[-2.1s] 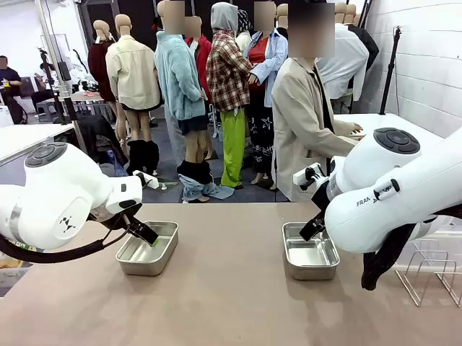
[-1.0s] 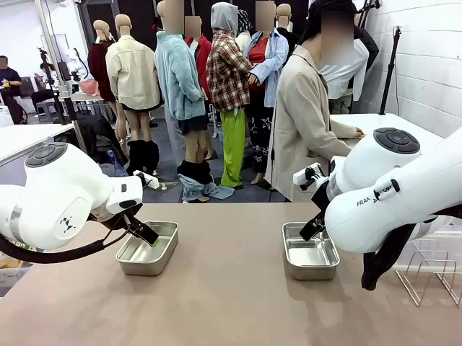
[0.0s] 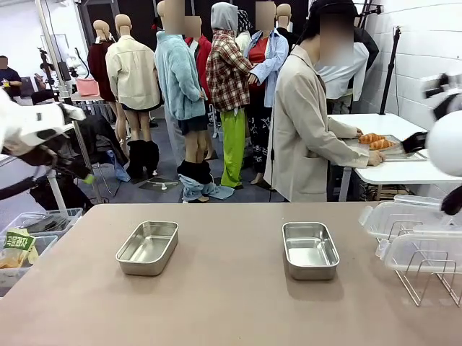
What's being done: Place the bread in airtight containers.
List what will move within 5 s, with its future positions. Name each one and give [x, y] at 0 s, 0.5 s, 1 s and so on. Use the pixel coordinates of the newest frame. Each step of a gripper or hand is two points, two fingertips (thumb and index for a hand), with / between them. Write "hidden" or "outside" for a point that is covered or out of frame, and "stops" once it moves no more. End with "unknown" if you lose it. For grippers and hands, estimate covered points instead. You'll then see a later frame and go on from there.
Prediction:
flat metal tray: [380, 148] [377, 147] [363, 147] [342, 146] [321, 146] [296, 151] [270, 157] [263, 164] [263, 172] [251, 178] [239, 185]
golden croissant: [382, 144] [378, 143] [364, 143] [343, 142] [322, 142] [294, 148] [264, 156] [257, 163] [257, 170] [245, 177] [233, 183]
golden croissant: [371, 138] [367, 137] [359, 137] [347, 138] [335, 138] [314, 145] [292, 154] [290, 163] [293, 170] [282, 176] [271, 181]
metal tongs: [391, 151] [388, 151] [369, 150] [338, 148] [307, 147] [274, 151] [242, 156] [231, 163] [228, 169] [215, 175] [202, 181]
hand on the left: [384, 155]/[382, 161] [379, 155]/[377, 161] [356, 153]/[353, 159] [321, 149]/[317, 155] [286, 145]/[282, 151] [254, 147]/[250, 152] [224, 151]/[219, 154] [214, 158]/[209, 160] [211, 165]/[206, 168] [198, 172]/[192, 175] [185, 178]/[179, 182]
hand on the right: [358, 134]/[362, 134] [354, 134]/[358, 133] [348, 133]/[353, 133] [342, 133]/[348, 134] [335, 132]/[343, 135] [322, 141]/[329, 144] [306, 152]/[313, 154] [309, 161]/[315, 164] [313, 168]/[321, 171] [302, 173]/[310, 176] [290, 178]/[299, 180]
robot's left gripper: [89, 181]/[64, 170] [44, 176]/[14, 169] [48, 178]/[18, 170] stops
robot's right gripper: [445, 146]/[407, 153] outside/[458, 159] stops

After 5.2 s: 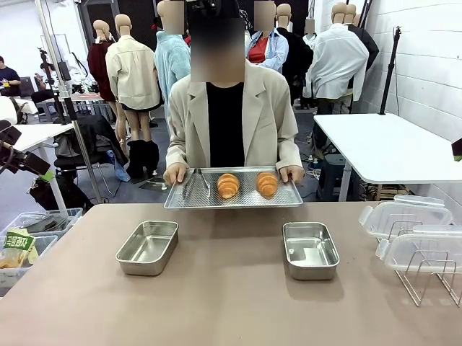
flat metal tray: [234, 187] [235, 187] [243, 185] [251, 184] [254, 183] stops
golden croissant: [228, 185] [229, 185] [237, 183] [246, 182] [249, 182] stops
golden croissant: [267, 184] [268, 183] [276, 182] [283, 181] [286, 181] stops
metal tongs: [197, 184] [198, 183] [207, 180] [216, 178] [219, 178] [221, 177] [220, 177] [220, 175] [222, 168] [219, 166] [215, 166]
hand on the left: [180, 181]/[173, 185] [181, 180]/[175, 183] [189, 177]/[183, 180] [199, 174]/[193, 178] [203, 174]/[197, 177] [206, 167]/[197, 173] [222, 170]/[206, 174] [229, 171]/[212, 173] [230, 163]/[212, 166] [227, 160]/[213, 164] [224, 161]/[212, 167]
hand on the right: [286, 180]/[295, 182] [286, 180]/[296, 181] [294, 178]/[303, 180] [303, 177]/[311, 181] [305, 179]/[313, 183] [306, 176]/[314, 181] [305, 176]/[313, 179] [304, 175]/[313, 179] [305, 175]/[313, 179] outside outside
robot's left gripper: [48, 178]/[18, 170] [48, 178]/[18, 170] [48, 178]/[18, 170] [69, 175]/[39, 167] [107, 189]/[76, 185] [114, 208]/[84, 208] [115, 209]/[85, 208] [126, 229]/[97, 229] [133, 241]/[105, 241] [144, 250]/[118, 249] [138, 254]/[121, 254]
robot's right gripper: outside/[456, 158] outside/[456, 158] outside/[456, 158] outside/[422, 140] [373, 152]/[338, 161] [348, 192]/[315, 199] [348, 191]/[316, 198] [341, 221]/[311, 225] [344, 236]/[314, 240] [343, 243]/[312, 248] [337, 247]/[315, 251]

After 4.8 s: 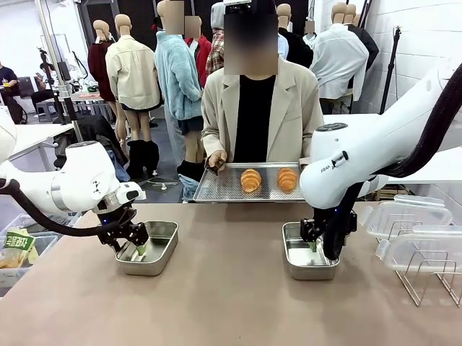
stainless steel container: [147, 249] [147, 249] [144, 250] [143, 251] [144, 252] [147, 247] [153, 211] stops
stainless steel container: [310, 251] [309, 251] [310, 252] [312, 250] [313, 250] [313, 241] [321, 205] stops
golden croissant: [250, 180] [248, 181] [247, 181] [246, 182] [243, 182] [244, 182] [244, 182] [245, 182] [268, 172] [304, 190] [312, 199]
metal tongs: [215, 166] [214, 167] [216, 167] [219, 163] [228, 166] [232, 167] [233, 169] [234, 169] [251, 164] [284, 177] [279, 169]
hand on the left: [224, 160]/[213, 166] [223, 161]/[212, 169] [223, 160]/[212, 167] [224, 155]/[213, 163] [230, 156]/[219, 164] [231, 156]/[221, 166] [232, 158]/[222, 167] [231, 158]/[222, 167] [245, 155]/[238, 166] [276, 167]/[269, 180] [270, 159]/[262, 174]
robot's left gripper: [142, 254]/[120, 254] [135, 254]/[126, 253] [131, 252]/[130, 252] [130, 253]/[129, 253] [131, 254]/[130, 254] [131, 249]/[131, 249] [136, 214]/[135, 213] stops
robot's right gripper: [341, 245]/[314, 250] [331, 248]/[319, 250] [327, 248]/[325, 248] [332, 243]/[331, 244] [332, 245]/[331, 245] [333, 238]/[331, 238] [345, 206]/[344, 205] stops

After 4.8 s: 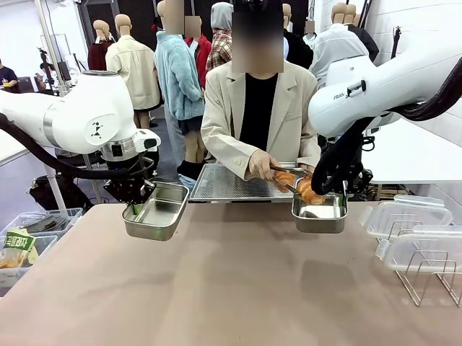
stainless steel container: [319, 205] [319, 205] [319, 205] [319, 205] [319, 205] [319, 205] [316, 211] [306, 235] [313, 241] stops
flat metal tray: [253, 182] [250, 182] [250, 182] [246, 183] [243, 183] [249, 183] [255, 182] stops
golden croissant: [310, 192] [314, 206] [314, 206] [314, 206] [314, 206] [314, 206] [310, 212] [301, 236] [304, 241] stops
metal tongs: [289, 179] [261, 158] [229, 156] [226, 160] [223, 164] [230, 166] [240, 164] [240, 164] [239, 164] [238, 164] [252, 163]
hand on the left: [280, 167]/[271, 180] [253, 152]/[247, 167] [225, 156]/[221, 167] [222, 159]/[219, 169] [219, 161]/[216, 171] [227, 161]/[224, 172] [236, 160]/[232, 170] [237, 159]/[232, 170] [236, 159]/[231, 170] [235, 159]/[230, 170] [247, 157]/[241, 169]
hand on the right: [303, 174]/[311, 177] [302, 176]/[310, 178] [300, 177]/[309, 178] [297, 177]/[306, 179] [294, 178]/[302, 179] [301, 177]/[309, 179] [308, 179]/[314, 180] [309, 180]/[315, 181] [308, 180]/[315, 180] [305, 175]/[313, 178] [305, 175]/[313, 178]
robot's right gripper: [344, 205]/[343, 205] [345, 205]/[343, 205] [345, 205]/[343, 205] [345, 205]/[343, 205] [345, 205]/[343, 205] [345, 205]/[343, 205] [342, 209]/[340, 209] [329, 234]/[328, 234] [338, 228]/[324, 229] [348, 203]/[317, 205] [350, 198]/[317, 201]

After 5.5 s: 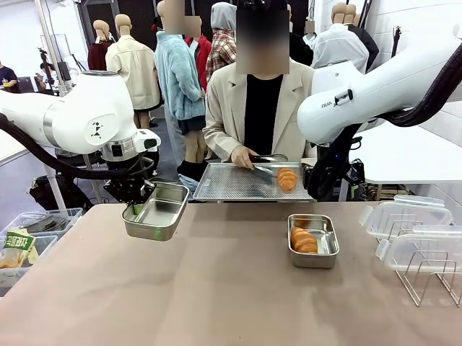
flat metal tray: [255, 182] [255, 182] [254, 181] [254, 181] [254, 182] [252, 182] [249, 183] [243, 185] [238, 185] [242, 184] [247, 179]
golden croissant: [287, 180] [287, 180] [284, 175] [239, 187] [194, 198] [163, 210] [162, 212] [161, 213] [161, 214] [161, 215] [158, 221]
metal tongs: [265, 163] [269, 167] [266, 166] [228, 171] [191, 176] [165, 179] [214, 173] [241, 170] [238, 169] [240, 168] [248, 164]
hand on the left: [258, 156]/[253, 169] [260, 158]/[254, 170] [258, 158]/[253, 168] [225, 162]/[216, 169] [192, 166]/[179, 170] [172, 168]/[154, 171] [209, 170]/[199, 174] [228, 173]/[223, 177] [226, 174]/[220, 178] [228, 172]/[222, 176] [236, 168]/[230, 172]
hand on the right: [305, 175]/[313, 178] [305, 175]/[313, 178] [305, 174]/[312, 177] [304, 175]/[311, 178] [304, 176]/[311, 178] [302, 177]/[309, 179] [299, 179]/[306, 180] [293, 181]/[300, 183] [288, 181]/[295, 185] [291, 180]/[299, 183] [298, 175]/[306, 177]
robot's left gripper: [138, 213]/[137, 213] [138, 213]/[137, 213] [138, 213]/[137, 213] [138, 213]/[137, 213] [138, 213]/[137, 213] [138, 213]/[137, 213] [138, 213]/[137, 213] [138, 213]/[137, 213] [138, 213]/[137, 213] [138, 213]/[137, 213] [135, 223]/[134, 223]

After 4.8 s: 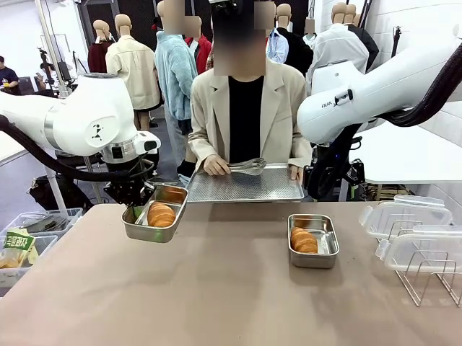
stainless steel container: [154, 213] [149, 230] [146, 242] stops
flat metal tray: [244, 183] [256, 175] [258, 170] [252, 169] [250, 169] [252, 167] [274, 159] [306, 151] [336, 143] [369, 142] [380, 147]
golden croissant: [161, 216] [155, 232] [152, 243] stops
metal tongs: [241, 167] [256, 161] [259, 158] [254, 159] [249, 162] [251, 162] [277, 153] hidden hidden hidden hidden
hand on the left: [230, 171]/[224, 174] [244, 164]/[238, 168] [245, 160]/[240, 164] [232, 161]/[227, 165] [214, 164]/[209, 168] [208, 166]/[203, 170] [246, 164]/[243, 172] [283, 157]/[281, 164] [318, 150]/[315, 156] [373, 149]/[370, 155] [389, 155]/[385, 161]
hand on the right: [293, 179]/[301, 182] [305, 170]/[312, 173] [305, 167]/[312, 169] [299, 166]/[307, 168] [294, 164]/[302, 166] [292, 159]/[300, 162] [304, 144]/[310, 148] outside outside outside outside
robot's left gripper: [138, 216]/[137, 216] [132, 234]/[131, 234] [131, 251]/[131, 251] [135, 247]/[127, 248] [138, 221]/[117, 221] [95, 194]/[64, 196] [74, 186]/[43, 192] stops

